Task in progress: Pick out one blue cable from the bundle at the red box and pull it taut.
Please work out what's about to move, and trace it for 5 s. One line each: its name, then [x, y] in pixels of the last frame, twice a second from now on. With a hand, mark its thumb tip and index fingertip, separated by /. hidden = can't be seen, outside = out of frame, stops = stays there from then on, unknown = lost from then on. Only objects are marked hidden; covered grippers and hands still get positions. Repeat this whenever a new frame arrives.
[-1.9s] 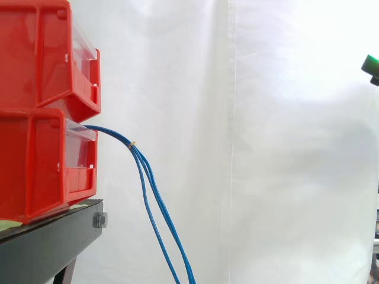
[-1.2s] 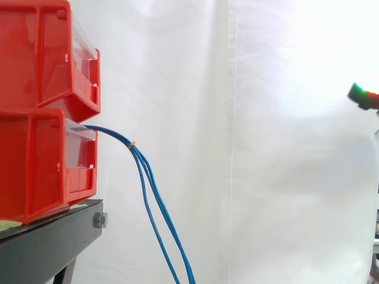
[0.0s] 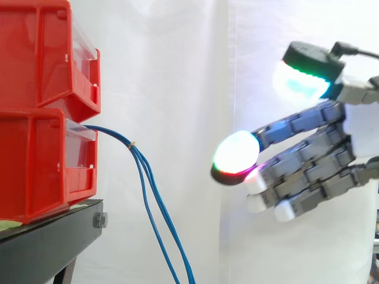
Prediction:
blue cable: [152, 179] [152, 179] [152, 179] [152, 179] [152, 179] [152, 179] [152, 179] [152, 179] [161, 177] [166, 174] [168, 174]
blue cable: [143, 182] [143, 182] [143, 182] [143, 182] [143, 182] [143, 182] [143, 182] [144, 182] [154, 183] [159, 180] [162, 179]
blue cable: [149, 180] [149, 180] [149, 180] [149, 180] [149, 180] [149, 180] [149, 180] [150, 180] [159, 179] [164, 176] [165, 177]
five-fingered robot hand: [284, 88]/[223, 153] [254, 117]/[190, 180] [224, 146]/[158, 208] [194, 175]/[126, 235] [193, 154]/[115, 217] [193, 152]/[111, 213] [192, 151]/[107, 210] [192, 139]/[107, 196] [194, 147]/[113, 191] [189, 127]/[108, 170] [186, 125]/[105, 166]

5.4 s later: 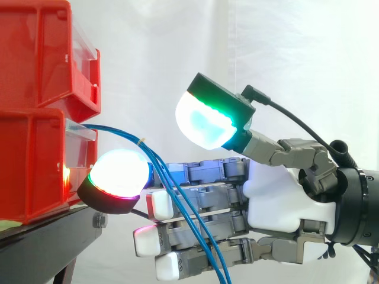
blue cable: [169, 173] [177, 170] [189, 167] [210, 163] [212, 160] [215, 156] [217, 152] [217, 151] [224, 140] [229, 133] [224, 132]
blue cable: [165, 178] [172, 173] [184, 168] [203, 164] [205, 158] [206, 152] [208, 146] [207, 143] [211, 132] [215, 126] [213, 126]
blue cable: [166, 177] [174, 172] [187, 168] [207, 165] [209, 161] [211, 156] [213, 152] [212, 149] [217, 138] [222, 132] [219, 132]
five-fingered robot hand: [183, 123]/[103, 163] [188, 122]/[113, 163] [195, 120]/[129, 160] [204, 117]/[152, 153] [204, 115]/[158, 148] [203, 114]/[164, 144] [203, 112]/[170, 139] [203, 119]/[173, 138] [199, 109]/[172, 122] [196, 101]/[172, 112] [200, 107]/[174, 114]

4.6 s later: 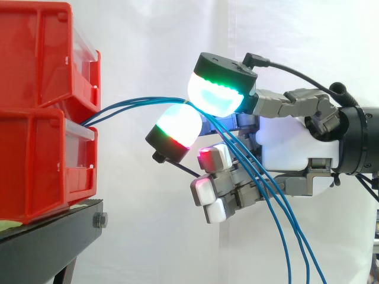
blue cable: [229, 133] [223, 131] [232, 131] [231, 131] [227, 129] [235, 129] [237, 130] [229, 133] [226, 135] [229, 139] [228, 141]
blue cable: [215, 127] [212, 125] [219, 127] [218, 127] [218, 127] [222, 124] [224, 126] [219, 132] [217, 137] [214, 136] [213, 135]
five-fingered robot hand: [197, 101]/[172, 112] [201, 108]/[174, 114] [197, 93]/[174, 114] [198, 103]/[177, 114] [202, 105]/[183, 112] [199, 92]/[184, 110] [200, 98]/[186, 113] [205, 117]/[188, 122] [202, 112]/[186, 127] [201, 113]/[184, 128] [206, 122]/[186, 128]

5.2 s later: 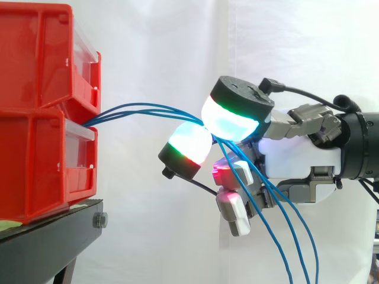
blue cable: [227, 141] [230, 144] [233, 148] [236, 150] [237, 151] [238, 151] [245, 162] [235, 146] [226, 141] [227, 138] [230, 140]
blue cable: [214, 135] [212, 135] [211, 135] [209, 135] [208, 134] [208, 133] [207, 133] [207, 135] [207, 133] [206, 131] [204, 132]
blue cable: [221, 138] [218, 139] [215, 140] [213, 141] [213, 140] [214, 139] [213, 140] [216, 141] [216, 140] [215, 138] [214, 137]
five-fingered robot hand: [208, 124]/[187, 128] [209, 125]/[186, 129] [210, 127]/[185, 129] [210, 128]/[185, 129] [208, 126]/[187, 130] [207, 125]/[190, 131] [217, 140]/[193, 139] [215, 129]/[195, 139] [210, 127]/[195, 137] [221, 143]/[195, 136] [210, 124]/[194, 136]

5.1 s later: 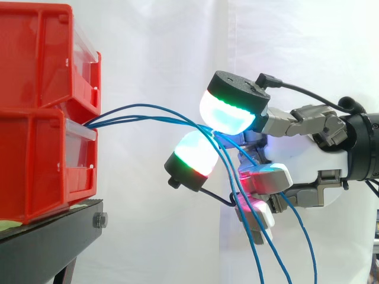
blue cable: [230, 141] [233, 147] [235, 149] [230, 143] [230, 143] [229, 144] [227, 146] [223, 148] [222, 150] stops
blue cable: [203, 132] [187, 151] [163, 166] [163, 168] [159, 169] [159, 169] [158, 170] stops
blue cable: [213, 137] [213, 142] [214, 144] [187, 155] [167, 172] [164, 175] [163, 176] stops
five-fingered robot hand: [207, 118]/[193, 137] [204, 126]/[188, 136] [206, 131]/[191, 139] [211, 127]/[193, 138] [207, 117]/[193, 138] [204, 118]/[193, 139] [202, 127]/[194, 142] [204, 131]/[196, 148] [204, 135]/[196, 152] [203, 138]/[196, 151] [203, 137]/[194, 148]

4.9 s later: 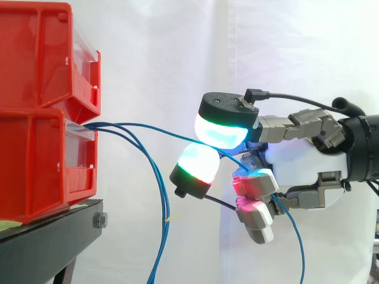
blue cable: [223, 152] [220, 146] [220, 147] [224, 148] [230, 148] [235, 151] [239, 138] [240, 138] [242, 140] [242, 142] [243, 145]
blue cable: [156, 170] [155, 170] [154, 170] [154, 170] [154, 169] [153, 170] [145, 171] [138, 173] stops
blue cable: [160, 176] [160, 176] [159, 176] [159, 176] [158, 176] [158, 176] [150, 177] [146, 178] stops
five-fingered robot hand: [203, 138]/[195, 149] [204, 132]/[192, 144] [205, 133]/[192, 144] [205, 133]/[191, 141] [205, 130]/[192, 138] [208, 133]/[196, 141] [217, 123]/[205, 132] [219, 123]/[206, 132] [219, 124]/[206, 133] [219, 127]/[208, 136] [220, 131]/[209, 139]

